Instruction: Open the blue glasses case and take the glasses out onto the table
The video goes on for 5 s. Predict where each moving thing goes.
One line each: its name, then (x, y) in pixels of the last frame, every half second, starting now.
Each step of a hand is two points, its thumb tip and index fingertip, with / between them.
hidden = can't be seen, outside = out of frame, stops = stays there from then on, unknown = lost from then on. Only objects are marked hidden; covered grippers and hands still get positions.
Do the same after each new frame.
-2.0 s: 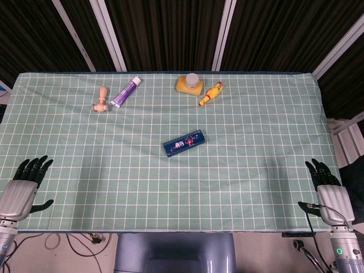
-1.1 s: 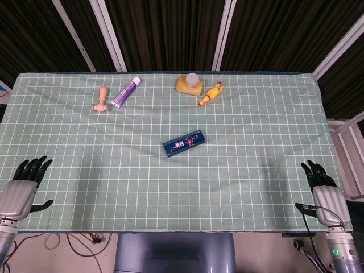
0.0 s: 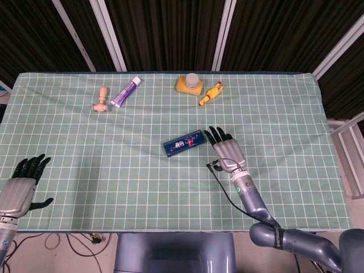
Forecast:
right robot hand: (213, 165)/(205, 131) (198, 159)/(190, 125) (185, 156)/(179, 122) (171, 153)/(166, 118) (167, 148)/(163, 114) (164, 155)/(162, 123) (170, 152)/(168, 128) (171, 152)/(169, 131) (171, 151)/(169, 131) (172, 151)/(171, 132) (178, 150)/(176, 128)

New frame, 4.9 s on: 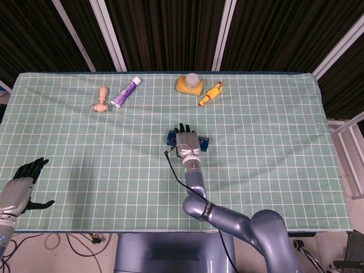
blue glasses case: (188, 141) (189, 140) (189, 135) (191, 133) (191, 133) (191, 133) (182, 138) (173, 144) (169, 158) (176, 167) (185, 172)
wire-framed glasses: hidden hidden (188, 139) (188, 139) (188, 139) (188, 139) (180, 146) (174, 153) (177, 161) (185, 163) (191, 164)
right robot hand: (177, 150)/(175, 129) (183, 148)/(181, 125) (200, 138)/(201, 113) (185, 144)/(182, 115) (189, 155)/(187, 130) (185, 159)/(184, 135) (175, 166)/(173, 144) (168, 176)/(165, 155) (177, 191)/(173, 171) (200, 192)/(195, 172) (210, 188)/(206, 169)

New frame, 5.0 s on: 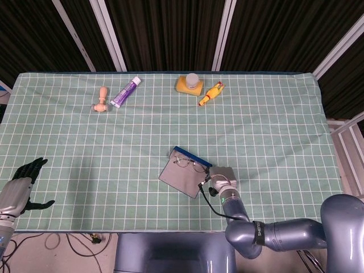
blue glasses case: (185, 172) (195, 171) (197, 171) (197, 171) (197, 171) (197, 171) (197, 171) (197, 172) (196, 172) (193, 168) (187, 164)
right robot hand: (210, 188)/(206, 169) (216, 180)/(214, 160) (212, 178)/(208, 158) (208, 168)/(205, 144) (200, 164)/(199, 148) (199, 161)/(198, 149) (199, 159)/(199, 150) (200, 159)/(200, 151) (200, 159)/(199, 152) (197, 157)/(196, 148) (193, 154)/(192, 144)

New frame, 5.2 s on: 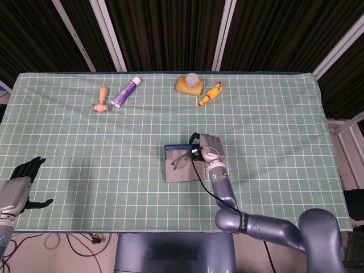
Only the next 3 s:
blue glasses case: (185, 163) (185, 163) (180, 152) (177, 143) (177, 139) stops
wire-framed glasses: (187, 159) (193, 171) stops
right robot hand: (192, 154)/(190, 143) (191, 154)/(189, 143) (185, 145)/(183, 132) (180, 139)/(181, 118) (179, 144)/(182, 107) (212, 163)/(211, 123) (255, 183)/(254, 141)

